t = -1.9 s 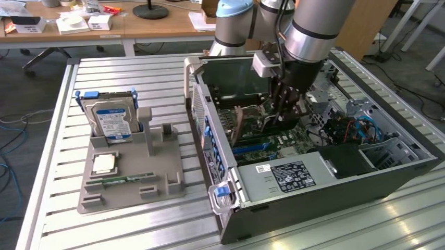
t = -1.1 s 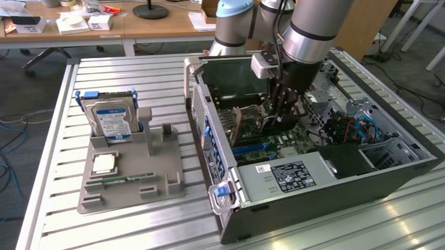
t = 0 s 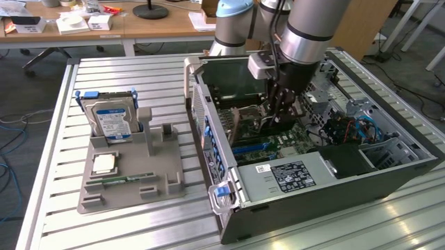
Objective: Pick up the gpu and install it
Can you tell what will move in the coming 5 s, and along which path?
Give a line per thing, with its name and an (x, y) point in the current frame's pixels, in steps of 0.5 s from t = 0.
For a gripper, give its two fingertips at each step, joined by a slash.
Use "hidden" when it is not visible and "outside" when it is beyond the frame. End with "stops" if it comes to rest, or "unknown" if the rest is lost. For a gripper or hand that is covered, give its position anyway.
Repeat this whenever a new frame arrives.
graphics card: (262, 127) (261, 128) (260, 129) (259, 129) (258, 130) (257, 130) (256, 131) (255, 131) stops
gripper: (270, 122)/(273, 127) (269, 122)/(272, 128) (268, 123)/(271, 129) (267, 125)/(270, 130) (266, 125)/(269, 130) (265, 125)/(268, 131) (264, 126)/(266, 131) (263, 126)/(266, 131) stops

